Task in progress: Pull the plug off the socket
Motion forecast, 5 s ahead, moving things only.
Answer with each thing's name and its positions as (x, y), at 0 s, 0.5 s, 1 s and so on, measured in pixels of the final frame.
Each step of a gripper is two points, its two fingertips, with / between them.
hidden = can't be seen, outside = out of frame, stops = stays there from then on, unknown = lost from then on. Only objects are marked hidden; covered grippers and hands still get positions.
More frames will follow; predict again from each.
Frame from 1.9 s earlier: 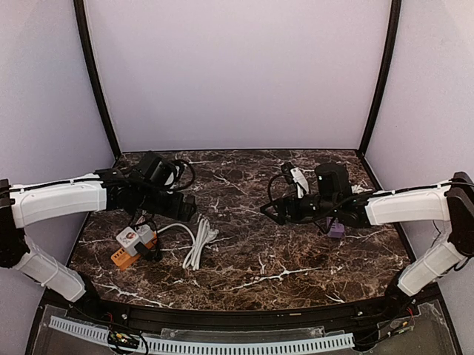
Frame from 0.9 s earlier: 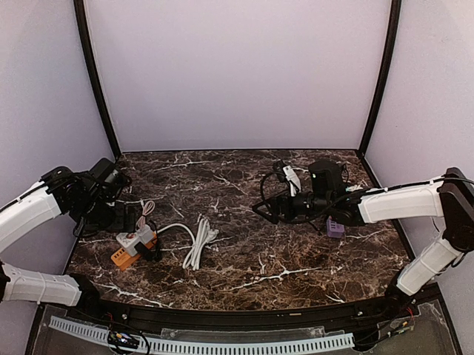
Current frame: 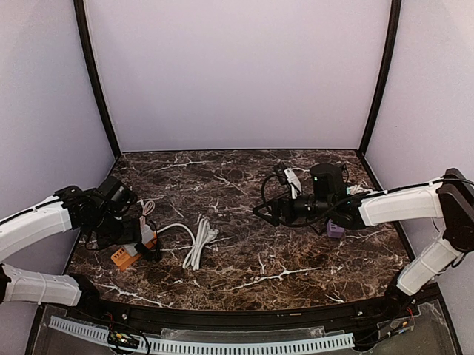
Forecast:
orange power strip: (134, 251) (147, 246) (182, 236) (212, 229) (216, 227) (216, 226) (216, 226) (220, 221) stops
white cube socket adapter: (131, 241) (145, 237) (180, 228) (210, 221) (213, 219) (212, 217) (211, 219) (214, 215) (216, 209) stops
white charger with pink cable: (145, 234) (159, 229) (196, 221) (227, 217) (231, 217) (229, 217) (228, 219) (231, 218) (233, 214) stops
black plug with thin cable: (144, 251) (157, 246) (191, 237) (218, 233) (221, 232) (219, 231) (218, 234) (217, 232) (216, 226) stops
bundled white power cord: (198, 243) (202, 244) (220, 247) (239, 247) (241, 247) (241, 247) (241, 248) (243, 250) stops
robot's left gripper: (116, 242)/(141, 237) (133, 239)/(155, 234) (171, 228)/(192, 225) (204, 223)/(225, 219) (198, 212)/(223, 209) (182, 234)/(201, 230) (184, 240)/(199, 235) (188, 232)/(203, 227) (185, 222)/(200, 218) (189, 210)/(202, 208) (192, 216)/(204, 214)
robot's right gripper: (253, 212)/(268, 204) (253, 211)/(269, 203) (254, 212)/(269, 204) (255, 213)/(271, 205) (252, 218)/(268, 208) (236, 213)/(248, 193) (230, 213)/(236, 196) (239, 217)/(245, 200) (253, 202)/(263, 186) (256, 220)/(262, 208) (242, 213)/(245, 200)

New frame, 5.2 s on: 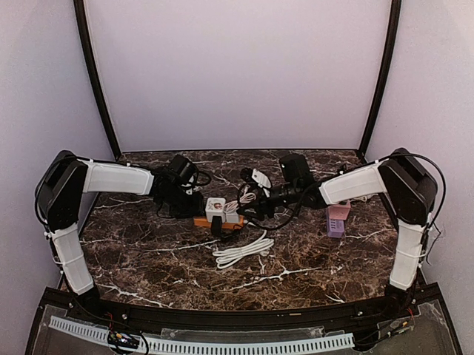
white charger with pink cable: (233, 214) (233, 214) (232, 214) (232, 213) (232, 213) (231, 212) (232, 202) (233, 184) (233, 180) (233, 176) (233, 176)
robot's left gripper: (193, 216)/(205, 214) (194, 215)/(206, 214) (195, 215)/(207, 213) (193, 214)/(205, 213) (193, 214)/(205, 212) (193, 214)/(205, 212) (193, 213)/(205, 211) (183, 212)/(199, 211) (163, 179)/(187, 176) (177, 180)/(199, 189) (211, 182)/(231, 195)
robot's right gripper: (237, 213)/(240, 199) (230, 218)/(232, 205) (232, 222)/(233, 211) (231, 219)/(232, 214) (231, 219)/(232, 214) (230, 216)/(231, 211) (232, 205)/(233, 200) (235, 189)/(236, 184) (235, 179)/(237, 176) (235, 177)/(238, 176) (235, 183)/(237, 183)

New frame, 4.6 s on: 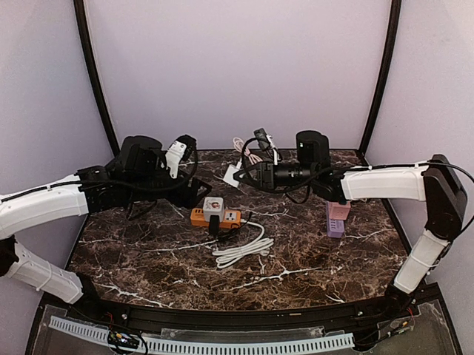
white charger with pink cable: (233, 175) (233, 176) (234, 176) (226, 171) hidden hidden hidden (147, 185) hidden hidden (147, 185)
robot's left gripper: (189, 178)/(210, 189) (217, 182)/(235, 195) (227, 185)/(238, 192) (221, 183)/(233, 189) (179, 161)/(190, 162) (146, 174)/(156, 171) (143, 191)/(152, 188) (138, 192)/(156, 187) (151, 172)/(171, 166) (157, 213)/(175, 208) (173, 226)/(185, 223)
robot's right gripper: (234, 178)/(236, 177) (235, 184)/(237, 184) (234, 184)/(236, 184) (232, 180)/(242, 182) (239, 191)/(249, 191) (245, 192)/(255, 191) (246, 194)/(255, 193) (246, 192)/(255, 190) (236, 187)/(248, 181) (228, 204)/(238, 199) (228, 208)/(234, 208)

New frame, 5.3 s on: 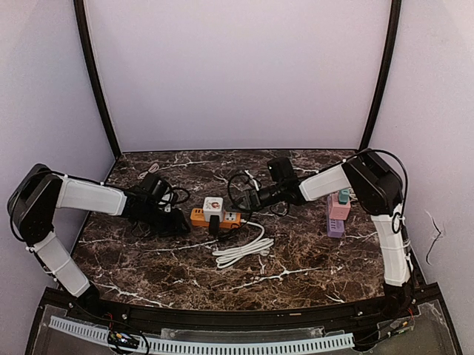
orange power strip: (216, 218) (219, 220) (225, 220) (228, 222) (228, 223) (228, 223) (228, 223) (227, 223) (224, 223) stops
white cube socket adapter: (213, 209) (216, 209) (221, 210) (225, 212) (225, 212) (225, 212) (225, 212) (224, 212) (221, 212) stops
bundled white power cord: (244, 251) (243, 259) (239, 270) (235, 278) stops
robot's left gripper: (180, 233)/(190, 230) (194, 224)/(203, 221) (205, 219)/(214, 216) (182, 210)/(200, 210) (175, 212)/(192, 218) (194, 214)/(207, 226) (204, 217)/(213, 228) (207, 223)/(211, 227) stops
robot's right gripper: (227, 210)/(232, 210) (233, 219)/(238, 219) (234, 228)/(240, 228) (229, 196)/(239, 195) (224, 204)/(237, 202) (221, 211)/(234, 209) (222, 213)/(232, 210) (224, 212)/(232, 210) (224, 213)/(231, 210) (226, 228)/(238, 223) (221, 219)/(232, 214)

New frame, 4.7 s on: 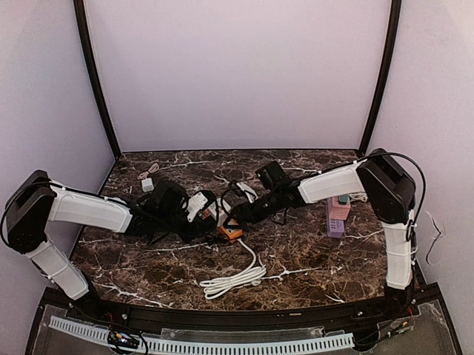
white cube socket adapter: (218, 212) (218, 212) (220, 211) (221, 210) (223, 208) (226, 207) (228, 207) (229, 206) (230, 207) (229, 208) (223, 209)
black plug with thin cable: (207, 224) (207, 224) (208, 223) (208, 222) (211, 222) (213, 221) (214, 221) (215, 220) (216, 220) (215, 220) (211, 223)
robot's left gripper: (203, 223)/(207, 227) (204, 223)/(208, 228) (205, 223)/(209, 228) (205, 222)/(209, 226) (209, 222)/(213, 226) (212, 222)/(216, 226) (212, 222)/(216, 225) (213, 221)/(218, 225) (214, 220)/(218, 224) (212, 221)/(216, 225) (206, 226)/(211, 229)
robot's right gripper: (224, 226)/(236, 222) (216, 213)/(228, 209) (213, 215)/(225, 211) (213, 213)/(225, 208) (220, 224)/(233, 215) (222, 224)/(236, 213) (219, 214)/(233, 203) (223, 217)/(236, 208) (227, 216)/(237, 208) (226, 218)/(237, 209) (235, 214)/(243, 209)

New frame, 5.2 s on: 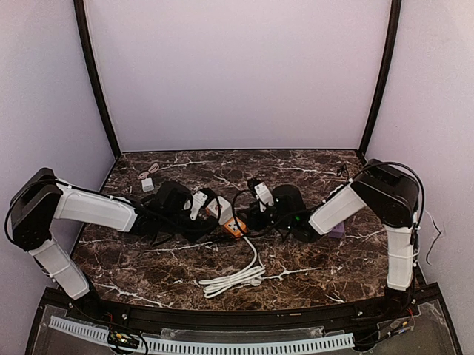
orange power strip: (227, 221) (227, 220) (229, 219) (230, 219) (230, 219) (231, 221) (231, 222) (238, 217) stops
white cube socket adapter: (221, 209) (222, 209) (224, 208) (226, 207) (227, 206) (229, 208) (230, 209) (236, 205) stops
black plug with thin cable: (209, 224) (210, 223) (212, 222) (213, 221) (214, 220) (216, 222) (216, 224) (207, 234) (199, 227) (189, 204) (181, 186)
robot's left gripper: (206, 226)/(211, 230) (209, 225)/(213, 228) (209, 224)/(214, 227) (211, 224)/(215, 227) (212, 223)/(216, 226) (213, 225)/(218, 228) (212, 227)/(216, 230) (200, 238)/(204, 241) (194, 233)/(199, 236) (186, 205)/(192, 207) (180, 173)/(186, 173)
robot's right gripper: (236, 214)/(248, 207) (226, 218)/(241, 205) (219, 212)/(234, 199) (216, 213)/(231, 200) (218, 210)/(229, 201) (221, 212)/(232, 203) (221, 213)/(232, 203) (229, 206)/(241, 197) (229, 210)/(244, 199) (228, 209)/(248, 194) (228, 182)/(250, 167)

